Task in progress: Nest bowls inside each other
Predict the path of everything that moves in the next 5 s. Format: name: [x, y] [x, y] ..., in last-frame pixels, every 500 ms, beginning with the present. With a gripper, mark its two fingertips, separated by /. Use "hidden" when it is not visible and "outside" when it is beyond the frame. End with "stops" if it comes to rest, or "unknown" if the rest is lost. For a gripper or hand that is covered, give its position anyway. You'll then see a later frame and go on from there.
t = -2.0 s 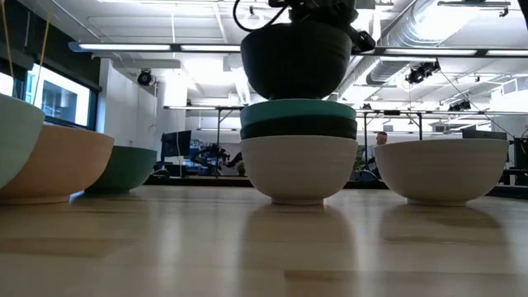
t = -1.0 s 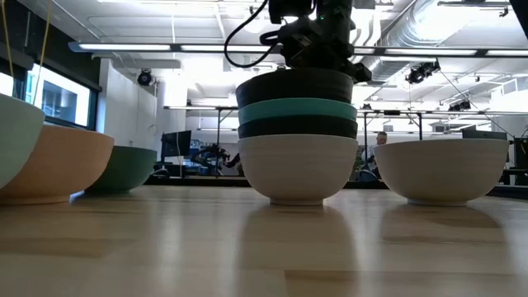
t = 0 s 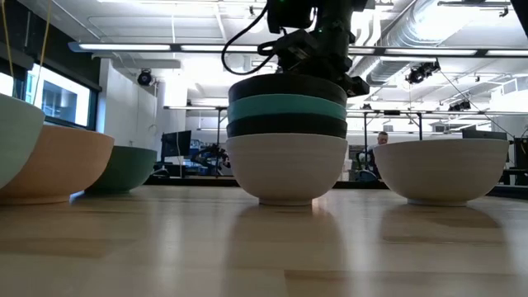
dark green bowl: [114, 169] [114, 169] [114, 169] [114, 169] [114, 169] [114, 169] [114, 169] [112, 169] [124, 152] [161, 100] [201, 57]
robot's left gripper: outside outside [151, 7]/outside [131, 77]/[127, 75] [113, 115]/[111, 113] [105, 128]/[105, 126] [105, 142]/[105, 139] [106, 145]/[106, 145] [121, 135]/[121, 135] [157, 89]/[157, 89] [194, 48]/[194, 48]
robot's right gripper: [320, 123]/[320, 123] [319, 114]/[326, 119] [306, 35]/[311, 44] outside outside outside outside outside outside outside outside

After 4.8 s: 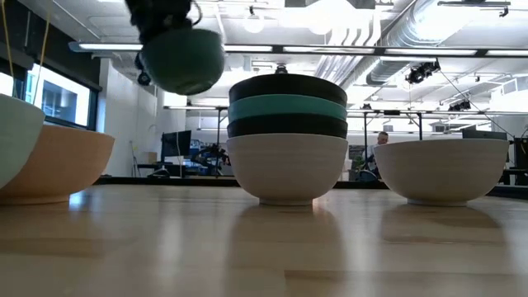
dark green bowl: [182, 62] [230, 50] [273, 40] [286, 48] [289, 68] [286, 97] [287, 97] [288, 101] stops
robot's left gripper: [176, 58]/[176, 58] [230, 42]/[230, 42] [267, 49]/[267, 49] [278, 53]/[278, 53] [280, 74]/[280, 74] [276, 88]/[276, 88] [275, 94]/[275, 94] [280, 90]/[282, 86] [279, 61]/[283, 47] [262, 10]/outside outside
robot's right gripper: outside outside outside outside outside outside outside outside outside [429, 35]/[435, 40] [474, 106]/[482, 108]

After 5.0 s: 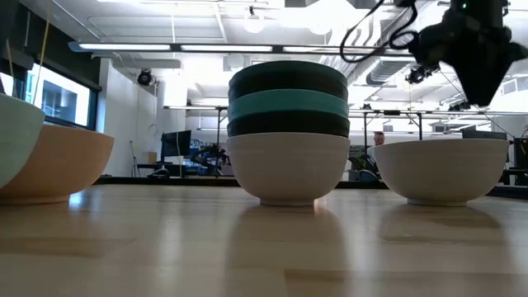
off-white bowl: [441, 172] [441, 172] [441, 172] [436, 172] [437, 170] [415, 123] [375, 47] [323, 34] [297, 39] [289, 64] [288, 73]
robot's right gripper: [474, 106]/[482, 108] [465, 142]/[474, 143] [468, 157]/[478, 158] [459, 157]/[461, 157] [461, 156]/[462, 156] [440, 112]/[440, 112] [402, 56]/[402, 56] [353, 46]/[353, 46] [330, 57]/[330, 57] [321, 76]/[321, 76] [321, 93]/[321, 93]

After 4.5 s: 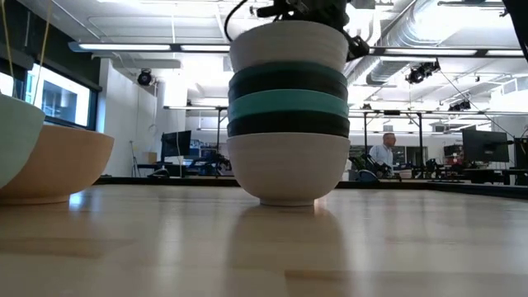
off-white bowl: [289, 64] [288, 73] [287, 83] stops
peach bowl: [40, 163] [40, 163] [40, 163] [40, 163] [40, 163] [40, 163] [40, 163] [40, 163] [40, 163] [40, 163] [53, 144]
robot's left gripper: outside outside outside outside [94, 40]/[80, 23] [84, 71]/[71, 56] [69, 96]/[60, 82] [71, 116]/[65, 105] [65, 127]/[57, 119] [61, 128]/[59, 126] [61, 121]/[61, 121]
robot's right gripper: [321, 76]/[321, 76] [321, 93]/[321, 93] [320, 93]/[322, 95] [319, 52]/[330, 64] outside outside outside outside outside outside outside

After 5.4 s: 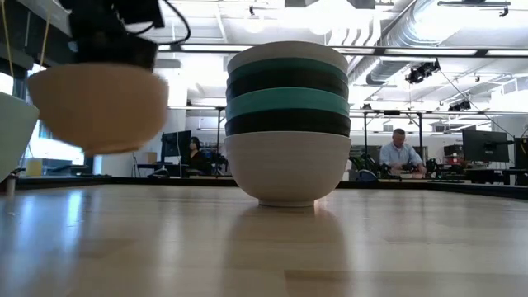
peach bowl: [98, 108] [163, 57] [205, 39] [246, 22] [273, 18] [277, 26] [281, 33] [282, 47] [280, 69] [279, 73] [279, 73]
robot's left gripper: [110, 93]/[110, 93] [165, 51]/[165, 51] [216, 23]/[216, 23] [243, 24]/[243, 24] [267, 18]/[267, 17] [275, 18]/[275, 18] [275, 36]/[275, 36] [274, 47]/[274, 47] [270, 64]/[270, 64] [270, 65]/[270, 65] [269, 62]/[272, 49]

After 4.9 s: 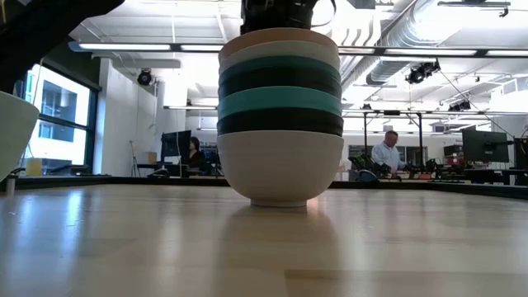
robot's left gripper: [269, 64]/[272, 54] [257, 13]/outside outside outside outside outside outside outside outside outside outside

